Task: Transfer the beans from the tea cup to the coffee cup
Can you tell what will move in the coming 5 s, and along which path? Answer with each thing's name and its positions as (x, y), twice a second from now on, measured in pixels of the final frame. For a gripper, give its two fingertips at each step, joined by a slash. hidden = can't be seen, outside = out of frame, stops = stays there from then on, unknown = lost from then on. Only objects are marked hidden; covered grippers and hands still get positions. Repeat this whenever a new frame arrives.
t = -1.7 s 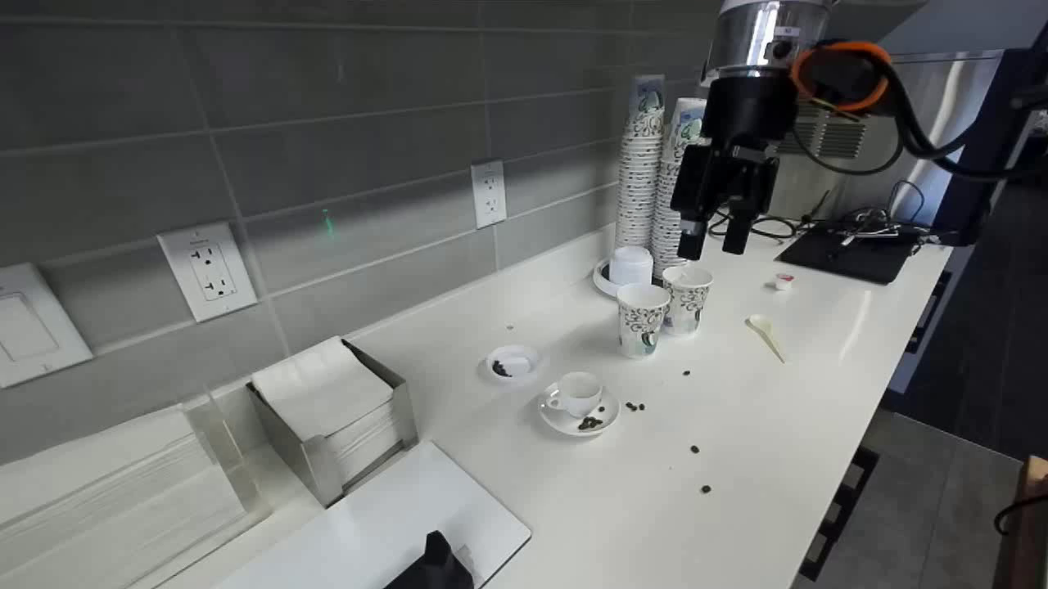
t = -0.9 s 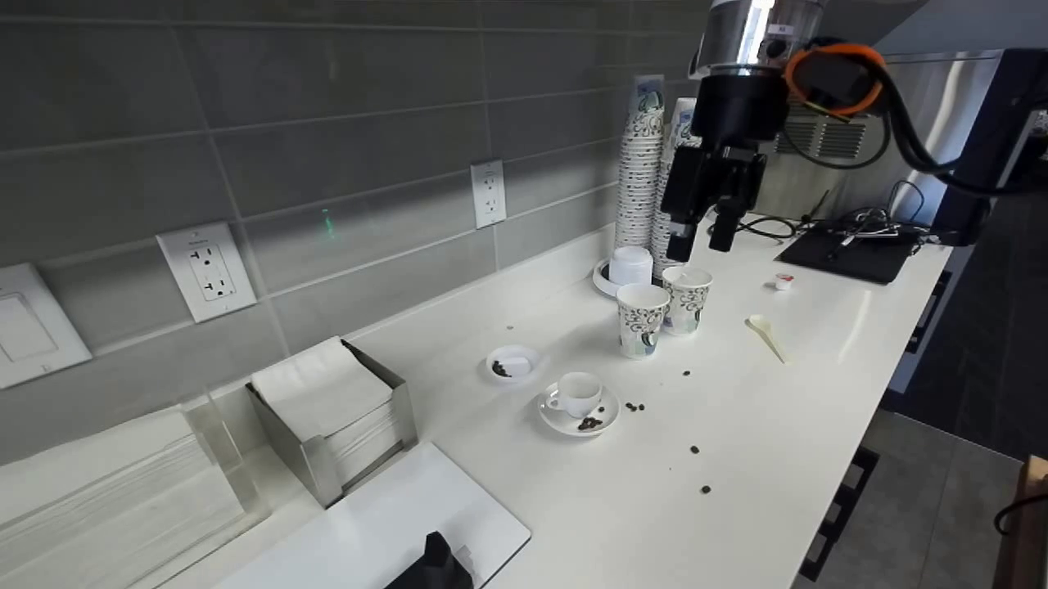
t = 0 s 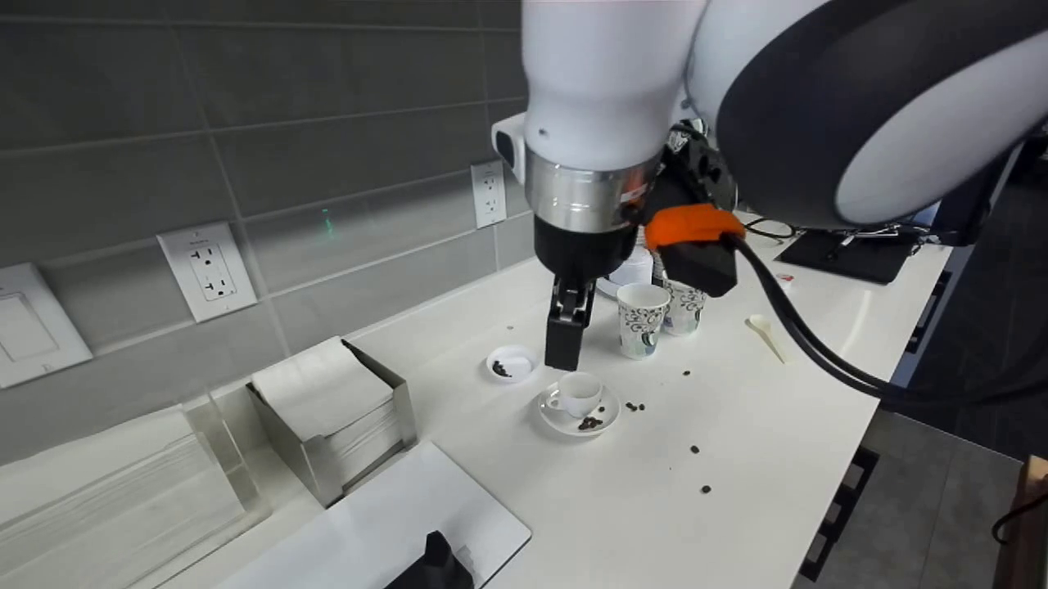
small white tea cup: (576, 394) (576, 394) (576, 394) hidden hidden (576, 394) (576, 394) (576, 394) (576, 394) (578, 391) (587, 375)
gripper: (577, 294)/(562, 361) (555, 343)/(559, 412) (546, 350)/(550, 418) (547, 343)/(556, 410) (543, 363)/(560, 424) (540, 376)/(552, 406) (540, 392)/(546, 405) (540, 396)/(546, 408) (547, 388)/(554, 401) (555, 397)/(559, 406) (562, 395)/(565, 400)

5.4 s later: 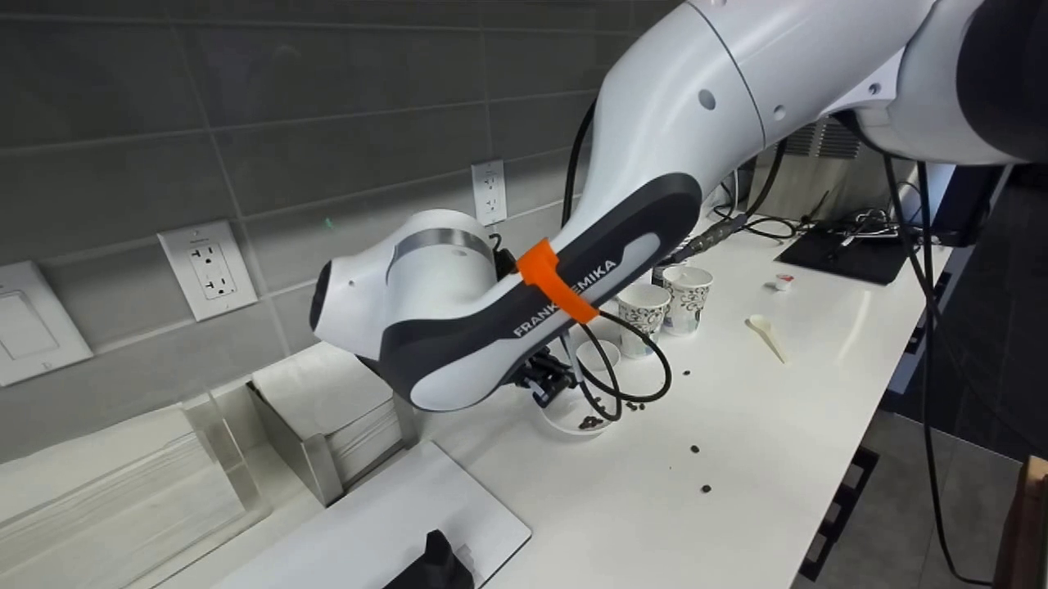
small white tea cup: (594, 362) (579, 347) (590, 337) (606, 328) (619, 317) (609, 296) (610, 283) stops
gripper: (573, 374)/(576, 379) (556, 353)/(559, 357) (566, 342)/(569, 345) (586, 335)/(588, 338) (597, 312)/(599, 315) (588, 283)/(589, 287) (596, 274)/(596, 278) (604, 260)/(603, 263) stops

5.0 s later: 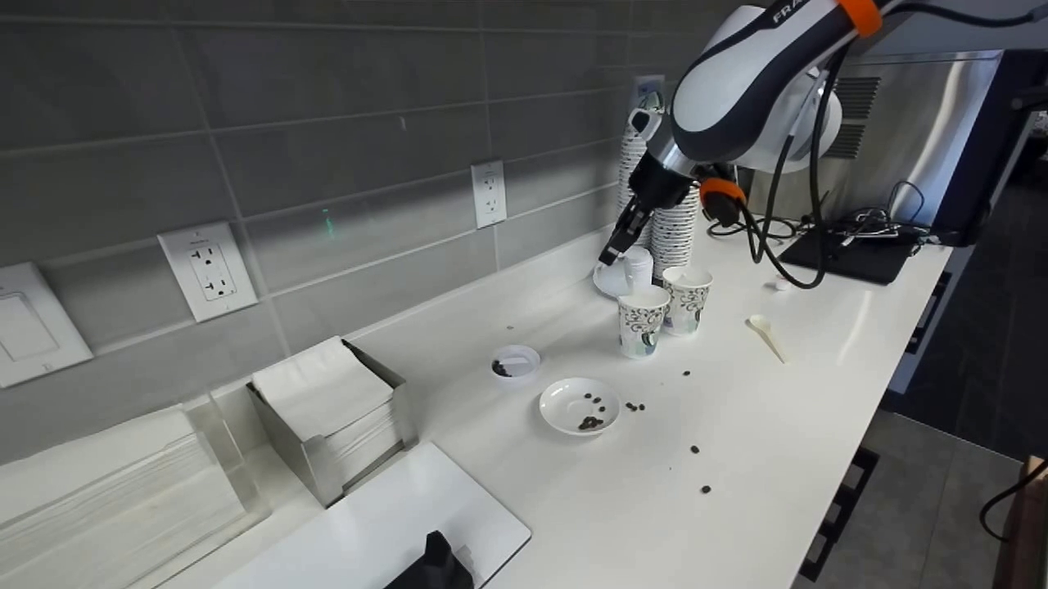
small white tea cup: (611, 276) (611, 265) (617, 262) (618, 256) (614, 247) (612, 235) (617, 232) (622, 231) (619, 240) (633, 251) (634, 265)
gripper: (607, 258)/(606, 261) (602, 246)/(601, 248) (618, 238)/(617, 240) (620, 238)/(620, 239) (621, 228)/(621, 227) (620, 217)/(619, 217) (631, 207)/(631, 206) (632, 211)/(632, 210) (622, 220)/(622, 221) (630, 228)/(630, 231) (625, 244)/(628, 249)

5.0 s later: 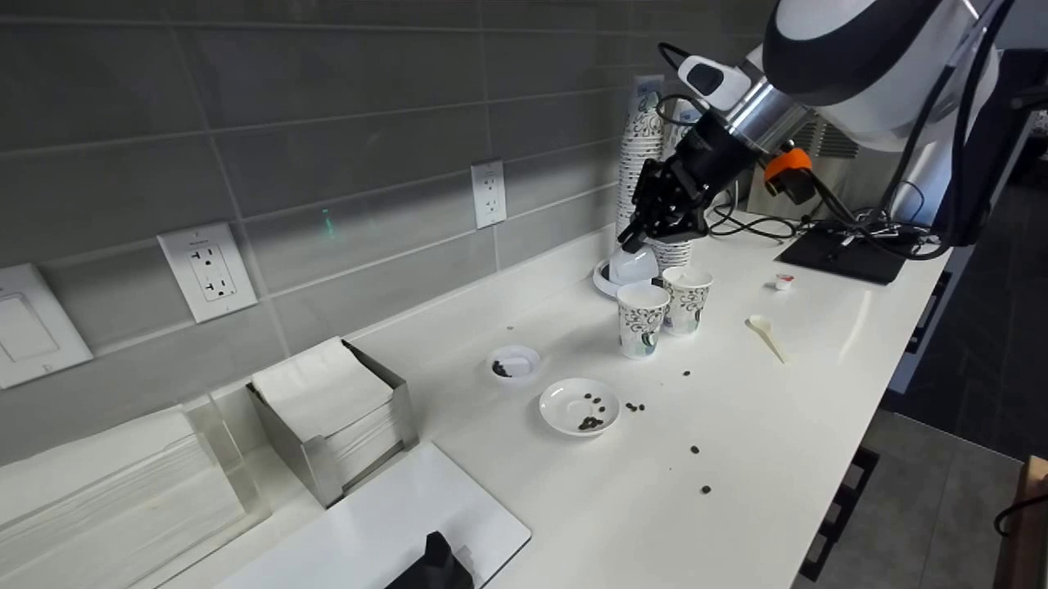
small white tea cup: (634, 265) (629, 289) (631, 309) (636, 311) (650, 322) hidden hidden hidden hidden hidden hidden
gripper: (625, 244)/(628, 249) (616, 281)/(621, 287) (616, 304)/(622, 310) (620, 303)/(626, 309) (644, 315)/(651, 320) (629, 312)/(637, 316) (621, 335)/(629, 338) (572, 399)/(579, 401) (530, 391)/(536, 393) (537, 393)/(543, 394) (552, 400)/(558, 402)

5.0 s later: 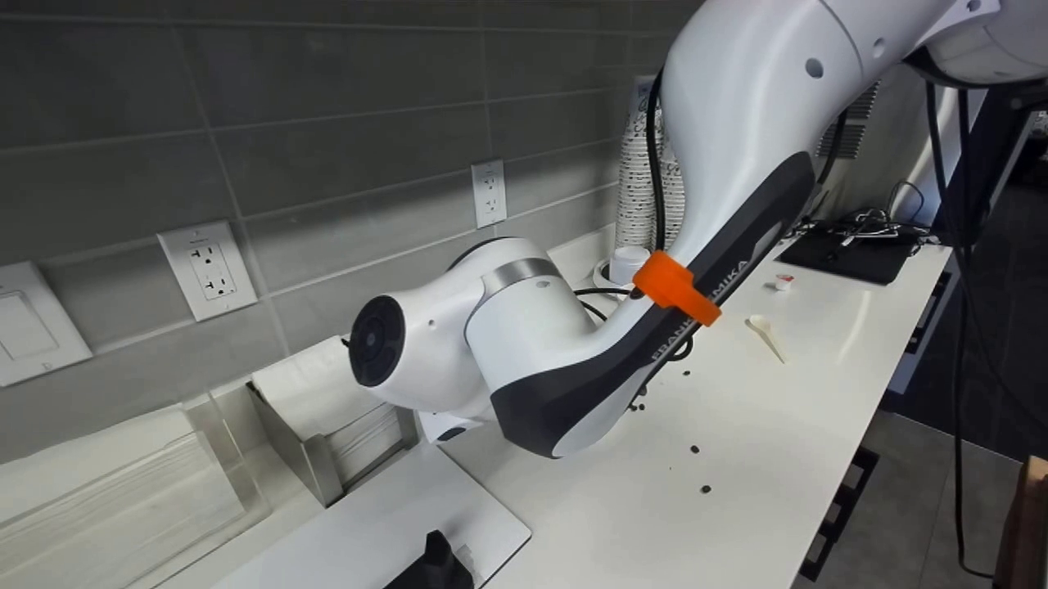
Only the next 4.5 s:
gripper: (552, 400)/(558, 402) (563, 404)/(569, 406) (562, 405)/(568, 407) (566, 410)/(572, 412) (561, 412)/(567, 414) (551, 411)/(579, 420) (526, 383)/(583, 400) (540, 366)/(600, 381) (599, 312)/(656, 337) (763, 284)/(829, 304)

